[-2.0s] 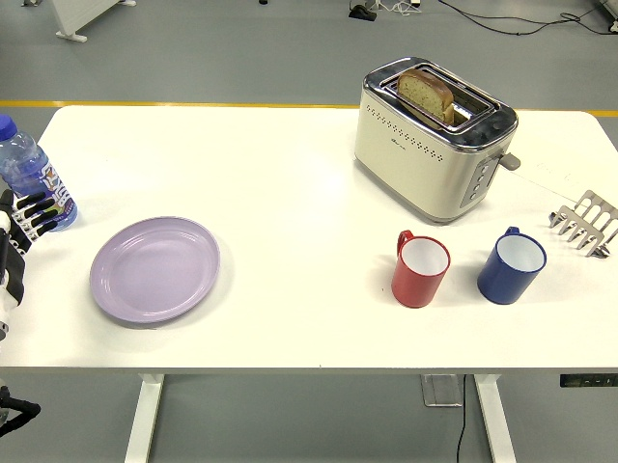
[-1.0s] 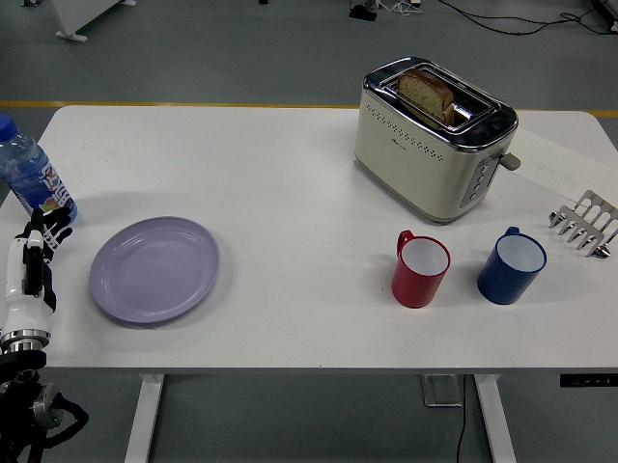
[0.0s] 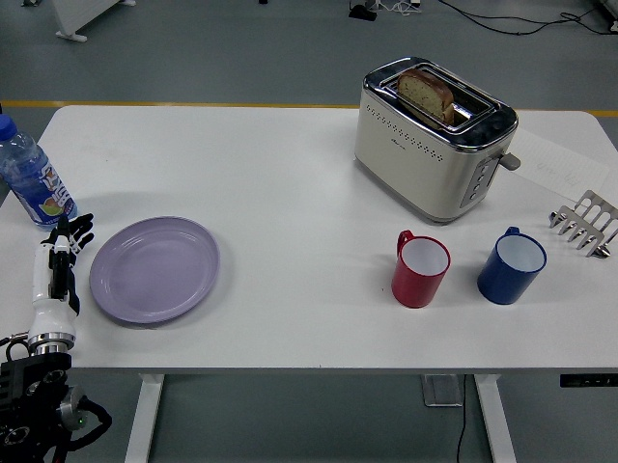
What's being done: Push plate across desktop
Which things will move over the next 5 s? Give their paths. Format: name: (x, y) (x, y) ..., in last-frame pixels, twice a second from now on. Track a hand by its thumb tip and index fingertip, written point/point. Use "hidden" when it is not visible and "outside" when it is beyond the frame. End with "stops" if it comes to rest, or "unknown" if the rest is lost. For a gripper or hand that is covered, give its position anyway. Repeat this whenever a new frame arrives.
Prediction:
purple plate: (154, 270) (154, 270) (154, 270) (154, 270) (154, 270) (160, 269) (171, 269) (181, 269) (191, 267) (204, 266) (217, 266)
black and white robot hand: (64, 216)/(91, 216) (68, 227)/(94, 226) (70, 228)/(97, 227) (75, 220)/(102, 220) (80, 218)/(106, 217) (86, 220)/(112, 219) (100, 220)/(126, 219) (115, 221)/(139, 220) (128, 222)/(151, 221) (143, 219)/(166, 219) (160, 222)/(183, 222)

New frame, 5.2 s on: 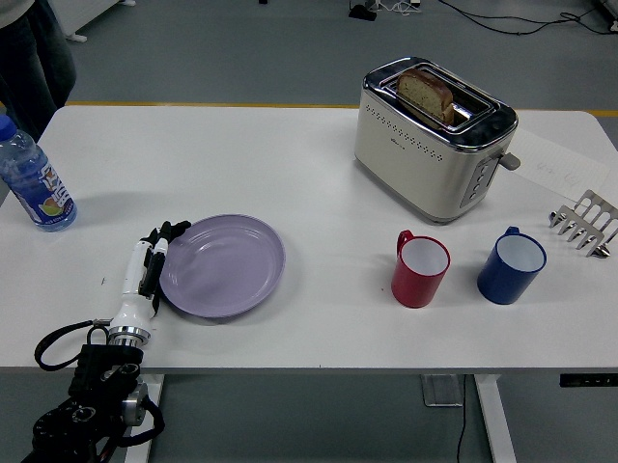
purple plate: (222, 266) (241, 272) (254, 277) (266, 283) (276, 288) (286, 292) (293, 296) stops
black and white robot hand: (167, 223)/(189, 224) (189, 226)/(210, 227) (205, 231)/(226, 231) (217, 230)/(238, 230) (229, 229)/(250, 230) (241, 232)/(262, 232) (251, 236)/(271, 237) (248, 229)/(268, 228) (205, 187)/(227, 184) (154, 171)/(177, 162) (134, 164)/(151, 158)

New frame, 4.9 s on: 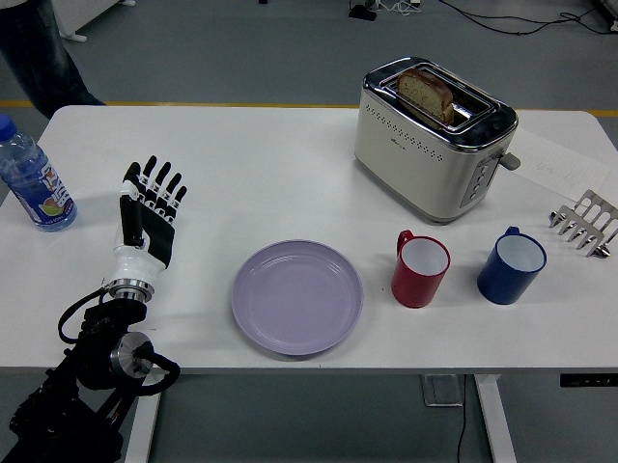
black and white robot hand: (135, 164)/(154, 158) (128, 162)/(143, 158) (117, 160)/(131, 155) (110, 163)/(125, 158) (71, 170)/(103, 167) (3, 189)/(44, 190) (16, 188)/(29, 206) (13, 191)/(64, 204) (0, 201)/(54, 200) (0, 251)/(28, 196) (20, 191)/(40, 176)

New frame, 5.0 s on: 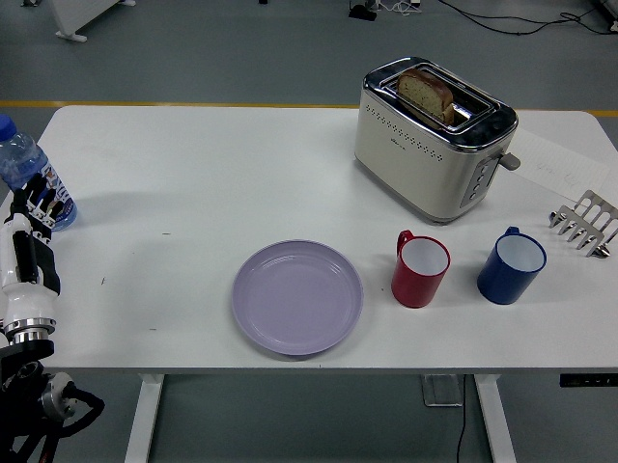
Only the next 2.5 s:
black and white robot hand: (20, 191)/(40, 176) (17, 193)/(18, 177) (17, 199)/(14, 184) (27, 210)/(23, 199) (33, 216)/(34, 205) (36, 221)/(38, 209)

